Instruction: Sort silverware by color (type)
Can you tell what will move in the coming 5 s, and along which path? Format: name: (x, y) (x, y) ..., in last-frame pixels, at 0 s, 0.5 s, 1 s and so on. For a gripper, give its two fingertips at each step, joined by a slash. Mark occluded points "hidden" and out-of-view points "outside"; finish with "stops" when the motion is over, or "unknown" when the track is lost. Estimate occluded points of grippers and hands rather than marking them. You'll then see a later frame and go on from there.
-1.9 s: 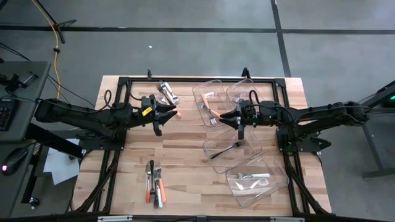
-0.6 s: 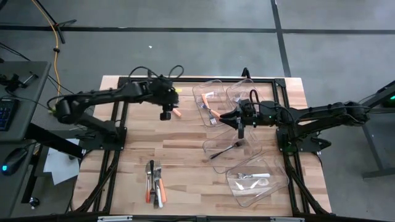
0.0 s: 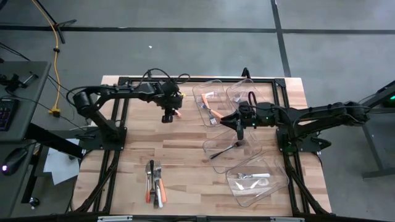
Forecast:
fork with peach-orange handle: (169, 107) (169, 107) (166, 110) (164, 112) (165, 114) (172, 113) (175, 114) stops
robot's left gripper: (177, 110)/(177, 114) (178, 110)/(177, 116) (178, 111)/(175, 118) (175, 115)/(175, 117) (176, 111)/(176, 113) (185, 102)/(185, 104) (177, 104)/(177, 106) stops

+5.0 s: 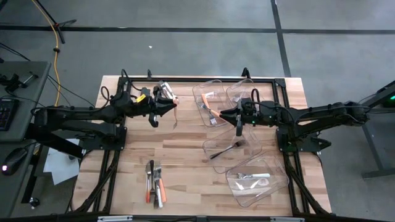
fork with peach-orange handle: (175, 114) (178, 111) (183, 111) (189, 111) (193, 111) (195, 112) (202, 111) (216, 107) (230, 104) (225, 99) (219, 95)
robot's left gripper: (177, 102)/(177, 103) (180, 99)/(180, 101) (195, 102)/(194, 104) (196, 101)/(196, 103) (196, 100)/(196, 102) (196, 98)/(196, 102) (185, 92)/(185, 99) (170, 97)/(170, 103) (167, 100)/(167, 104) (167, 99)/(167, 104) (166, 94)/(167, 98)
robot's right gripper: (220, 115)/(220, 112) (216, 115)/(217, 112) (195, 114)/(198, 106) (188, 116)/(191, 108) (190, 114)/(190, 113) (190, 115)/(190, 114) (200, 111)/(201, 111) (224, 110)/(224, 109) (225, 108)/(226, 107) (225, 108)/(225, 107) (217, 98)/(218, 98)

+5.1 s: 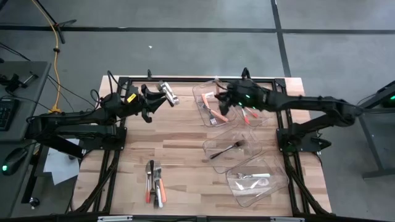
fork with peach-orange handle: (218, 94) (214, 101) (210, 105) stops
robot's right gripper: (216, 95)/(216, 95) (212, 105)/(213, 105) (211, 108)/(213, 107) (212, 100)/(214, 98) (216, 107)/(218, 105) (215, 115)/(215, 111) stops

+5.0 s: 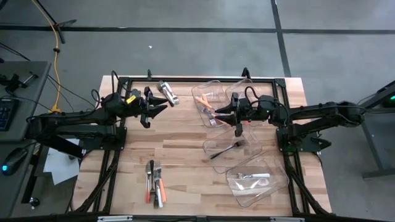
robot's left gripper: (168, 101)/(168, 105) (168, 101)/(168, 105) (168, 101)/(168, 105) (170, 115)/(169, 119) (146, 155)/(146, 159) (136, 177)/(139, 179) (142, 181)/(146, 183) (142, 179)/(147, 181) (142, 179)/(146, 181) (138, 175)/(142, 176) (138, 175)/(142, 176)

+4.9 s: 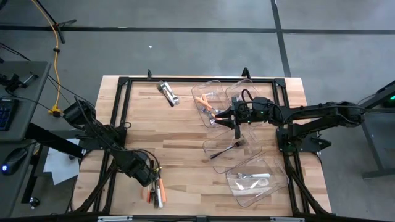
fork with coral-red handle: (146, 181) (143, 181) (146, 160) (157, 123) (170, 103) (180, 101) (188, 99) (192, 103) (195, 106) (202, 107) (214, 103)
robot's left gripper: (138, 175)/(142, 176) (140, 175)/(141, 175) (139, 167)/(139, 167) (158, 114)/(158, 114) (182, 97)/(182, 97) (190, 97)/(190, 97) (191, 95)/(191, 95) (200, 105)/(200, 105) (200, 106)/(200, 106) (200, 106)/(200, 106) (187, 104)/(187, 108)
robot's right gripper: (215, 121)/(215, 117) (215, 121)/(215, 117) (215, 121)/(215, 117) (215, 120)/(215, 116) (215, 111)/(215, 108) (214, 111)/(215, 108) (213, 111)/(213, 109) (198, 111)/(199, 109) (196, 115)/(197, 113) (197, 115)/(197, 115) (205, 108)/(205, 108)

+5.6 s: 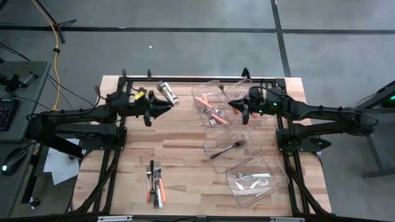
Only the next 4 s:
fork with coral-red handle: (228, 99) (236, 100) (244, 101) (247, 104) (245, 107) stops
robot's right gripper: (229, 103)/(229, 103) (232, 102)/(232, 102) (242, 94)/(242, 94) (248, 105)/(248, 105) (248, 111)/(248, 111) (249, 113)/(249, 113) (247, 115)/(251, 112) (245, 102)/(251, 98) (228, 102)/(229, 96)

